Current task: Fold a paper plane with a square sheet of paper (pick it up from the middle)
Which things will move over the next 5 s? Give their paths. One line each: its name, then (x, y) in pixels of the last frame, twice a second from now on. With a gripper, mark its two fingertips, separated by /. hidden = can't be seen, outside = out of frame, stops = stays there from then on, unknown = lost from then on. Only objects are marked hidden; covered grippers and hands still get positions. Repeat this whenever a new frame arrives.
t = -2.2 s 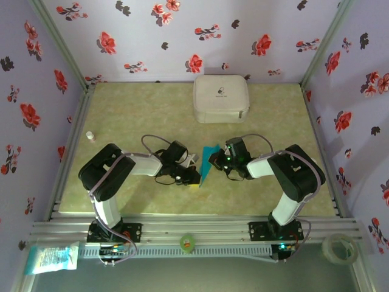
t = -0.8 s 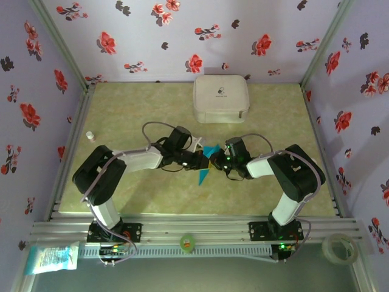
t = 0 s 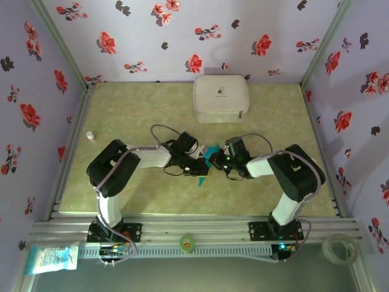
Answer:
robot's left gripper: (209, 175)/(209, 175) (206, 179)/(206, 179) (202, 182)/(202, 182) (197, 186)/(197, 186) (207, 175)/(207, 175) (205, 182)/(205, 182) (199, 186)/(199, 186) (208, 173)/(208, 173) (208, 174)/(208, 174) (205, 176)/(205, 176) (205, 176)/(205, 176)

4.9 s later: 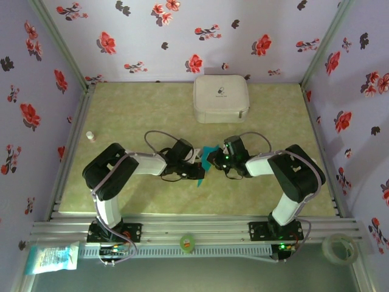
robot's left gripper: (205, 176)/(205, 176) (204, 176)/(204, 176) (204, 176)/(204, 176) (201, 179)/(201, 179) (207, 168)/(207, 168) (203, 171)/(204, 171) stops
robot's right gripper: (207, 159)/(209, 161) (209, 156)/(209, 156) (206, 160)/(206, 160) (208, 160)/(208, 160) (208, 160)/(208, 160) (208, 160)/(208, 160) (211, 152)/(212, 153) (206, 158)/(206, 158) (208, 158)/(208, 158) (215, 153)/(215, 154) (224, 148)/(224, 148)

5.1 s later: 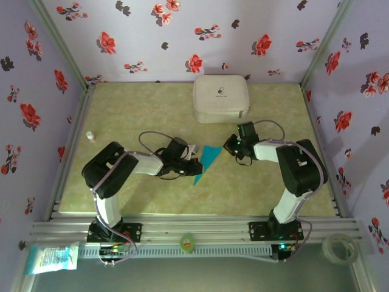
robot's left gripper: (203, 171)/(203, 171) (203, 171)/(203, 171) (202, 173)/(202, 173) (208, 164)/(208, 164) (206, 169)/(206, 169) stops
robot's right gripper: (225, 147)/(226, 147) (214, 148)/(214, 148) (213, 156)/(213, 156) (212, 155)/(212, 155) (212, 155)/(212, 155) (211, 156)/(211, 156) (205, 156)/(205, 156) (211, 157)/(211, 157) (217, 148)/(217, 148) (209, 157)/(210, 157) (210, 159)/(210, 159)

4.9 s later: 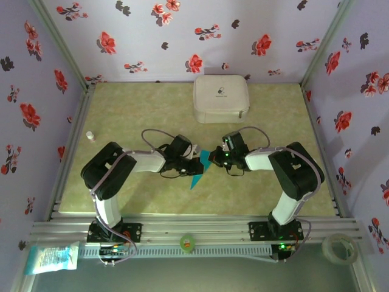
robot's left gripper: (204, 172)/(204, 172) (208, 168)/(209, 168) (199, 178)/(200, 177) (198, 175)/(199, 174) (205, 177)/(207, 177) (200, 183)/(201, 183) (191, 192)/(192, 192) (194, 175)/(194, 175) (207, 165)/(207, 165) (204, 172)/(205, 172) (204, 172)/(204, 172)

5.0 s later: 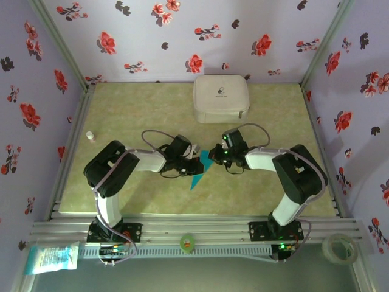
blue folded paper: (203, 164) (203, 164) (199, 166) (198, 167) (198, 167) (198, 167) (192, 162) (185, 156) (183, 159) (183, 162) (186, 163)
robot's left gripper: (204, 172)/(204, 172) (202, 170)/(202, 170) (196, 170)/(198, 169) (185, 169)/(188, 168) (187, 175)/(190, 174) (190, 175)/(193, 174) (195, 174)/(195, 174) (185, 163)/(185, 163) (181, 169)/(182, 169) stops
robot's right gripper: (209, 156)/(209, 156) (216, 155)/(217, 156) (215, 153)/(218, 155) (211, 158)/(214, 160) (211, 158)/(214, 160) (210, 158)/(214, 160) (210, 158)/(214, 160) (210, 156)/(214, 159) (192, 155)/(196, 159) (190, 159)/(193, 161) (193, 162)/(195, 163)

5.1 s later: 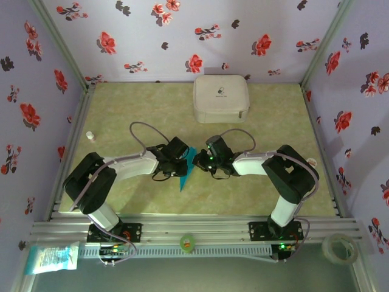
robot's left gripper: (182, 171)/(184, 171) (184, 172)/(186, 172) (185, 172)/(186, 172) (186, 172)/(189, 172) (187, 174)/(190, 174) (189, 173)/(189, 173) (181, 167)/(181, 167) (181, 168)/(182, 168) (181, 168)/(183, 168) (183, 164)/(188, 164) (183, 164)/(189, 164)
robot's right gripper: (194, 162)/(194, 163) (194, 163)/(194, 163) (195, 165)/(197, 166) (196, 166)/(197, 166) (196, 166)/(197, 166) (195, 164)/(198, 166) (207, 157)/(212, 160) (208, 159)/(213, 162) (208, 159)/(213, 163) (214, 156)/(220, 160) (218, 157)/(224, 162)

